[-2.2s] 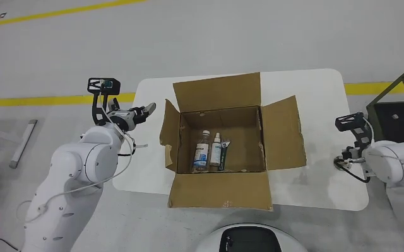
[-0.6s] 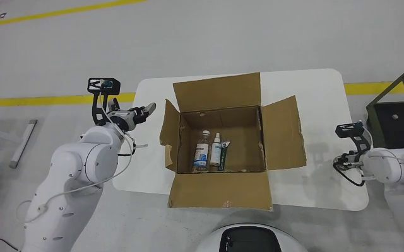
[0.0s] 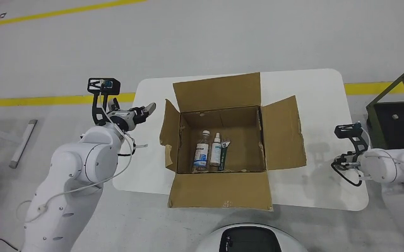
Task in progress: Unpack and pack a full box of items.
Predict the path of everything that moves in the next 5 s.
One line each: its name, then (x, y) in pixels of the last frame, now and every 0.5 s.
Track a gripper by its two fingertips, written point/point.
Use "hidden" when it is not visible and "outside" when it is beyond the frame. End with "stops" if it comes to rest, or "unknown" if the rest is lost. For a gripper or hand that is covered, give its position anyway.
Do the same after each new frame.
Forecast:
round metal flange: (342, 163) (342, 163) (344, 142) (328, 115) (268, 136) (244, 146) (245, 140) (243, 141) (236, 147) hidden hidden
robot's right gripper: (333, 160)/(351, 159) (338, 161)/(345, 161) (342, 139)/(349, 139) (335, 103)/(335, 106) (260, 141)/(263, 140) (243, 143)/(248, 141) (241, 137)/(247, 135) (239, 135)/(245, 134) (232, 141)/(237, 140) (228, 143)/(240, 140) (216, 124)/(252, 120)

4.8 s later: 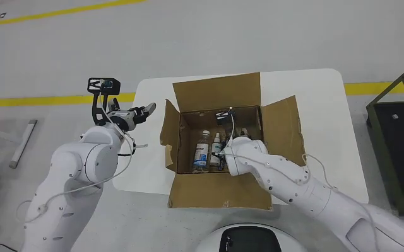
brown cardboard box: (225, 142) (225, 142) (225, 142) (225, 142) (248, 138) (251, 140) (252, 140) (252, 140) (247, 140) stops
round metal flange: hidden hidden (237, 147) (237, 147) (256, 145) stops
clear bottle with blue label: (201, 152) (201, 152) (201, 152) (201, 152) (217, 148) stops
small white spray bottle: (216, 152) (216, 152) (216, 152) (216, 152) (235, 149) stops
dark green tube: (223, 156) (223, 156) (223, 156) (223, 156) (242, 153) stops
robot's right gripper: (221, 140)/(246, 134) (259, 94)/(296, 99) (309, 113)/(313, 126) (289, 124)/(289, 124) (317, 122)/(317, 123) (324, 123)/(329, 131) (351, 123)/(357, 133) (338, 132)/(338, 132) (300, 129)/(300, 129) (270, 144)/(271, 144) (275, 133)/(275, 133)

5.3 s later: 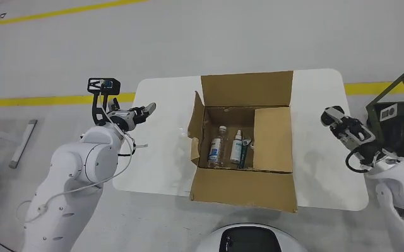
brown cardboard box: (245, 140) (245, 140) (245, 140) (245, 140) (245, 140) (245, 140) (245, 140) (245, 140) (245, 143) (245, 151) (245, 154)
robot's left gripper: (115, 105)/(157, 106) (116, 104)/(158, 106) (157, 104)/(171, 110) (194, 123)/(194, 124) (209, 130)/(209, 130) (207, 130)/(207, 130) (223, 137)/(223, 137) (224, 138)/(225, 138) (225, 138)/(226, 139) (217, 137)/(217, 137) (191, 133)/(208, 143)
robot's right gripper: (324, 108)/(324, 108) (343, 114)/(343, 114) (338, 116)/(338, 116) (334, 117)/(334, 117) (338, 118)/(338, 118) (335, 117)/(335, 117) (336, 107)/(336, 107) (301, 85)/(301, 85) (287, 78)/(287, 79) (289, 85)/(289, 85) (288, 96)/(288, 96)

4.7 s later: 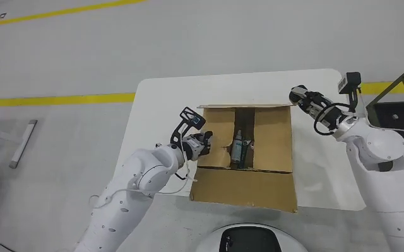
brown cardboard box: (245, 154) (245, 154) (245, 154) (245, 154) (245, 154) (245, 154) (247, 148) (248, 143) stops
robot's left gripper: (213, 137)/(213, 137) (177, 129)/(205, 146) (175, 129)/(207, 148) (180, 129)/(209, 156) (182, 129)/(209, 161) (151, 151)/(178, 180) (179, 163)/(201, 198) (178, 147)/(204, 180) (177, 125)/(205, 155) (183, 123)/(210, 152) (173, 125)/(201, 154)
robot's right gripper: (291, 88)/(291, 88) (280, 105)/(280, 105) (268, 121)/(269, 122) (270, 122)/(270, 122) (275, 123)/(275, 123) (272, 123)/(272, 123) (268, 125)/(268, 125) (271, 117)/(271, 117) (278, 106)/(278, 105) (262, 122)/(262, 122) (255, 126)/(255, 126)

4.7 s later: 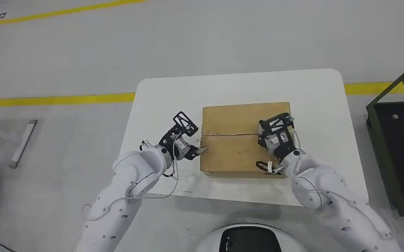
strip of clear tape: (189, 137) (189, 137) (189, 137) (189, 137) (190, 137) (192, 136) (197, 131) (207, 123) (221, 122) (237, 129) (245, 130)
robot's left gripper: (181, 122)/(208, 151) (168, 132)/(196, 160) (169, 136)/(197, 164) (172, 135)/(201, 160) (174, 130)/(202, 153) (172, 122)/(204, 141) (169, 114)/(203, 132) (180, 98)/(214, 121) (209, 86)/(240, 117) (243, 91)/(270, 128) (253, 88)/(282, 125)
robot's right gripper: (257, 124)/(257, 124) (254, 126)/(255, 126) (257, 126)/(257, 126) (257, 126)/(257, 126) (255, 127)/(255, 127) (256, 127)/(256, 127) (255, 126)/(255, 126) (266, 117)/(267, 117) (310, 106)/(310, 106) (332, 111)/(332, 111) (339, 117)/(339, 117)

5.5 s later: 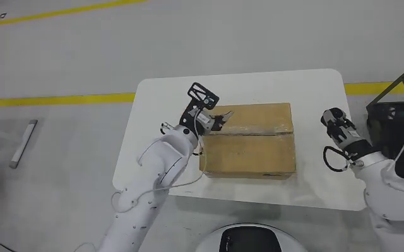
robot's left gripper: (202, 92)/(235, 116) (167, 115)/(168, 115) (153, 123)/(153, 123) (158, 123)/(160, 124) (160, 118)/(173, 123) (167, 118)/(181, 123) (174, 115)/(188, 121) (164, 112)/(195, 125) (160, 111)/(199, 129) (163, 112)/(201, 130) (168, 110)/(205, 125)
robot's right gripper: (323, 111)/(324, 111) (254, 124)/(254, 124) (210, 124)/(210, 124) (212, 127)/(213, 127) (231, 127)/(231, 127) (257, 128)/(258, 127) (278, 129)/(279, 129) (303, 112)/(304, 112) (260, 122)/(260, 121) (285, 124)/(285, 124) (323, 99)/(323, 99)

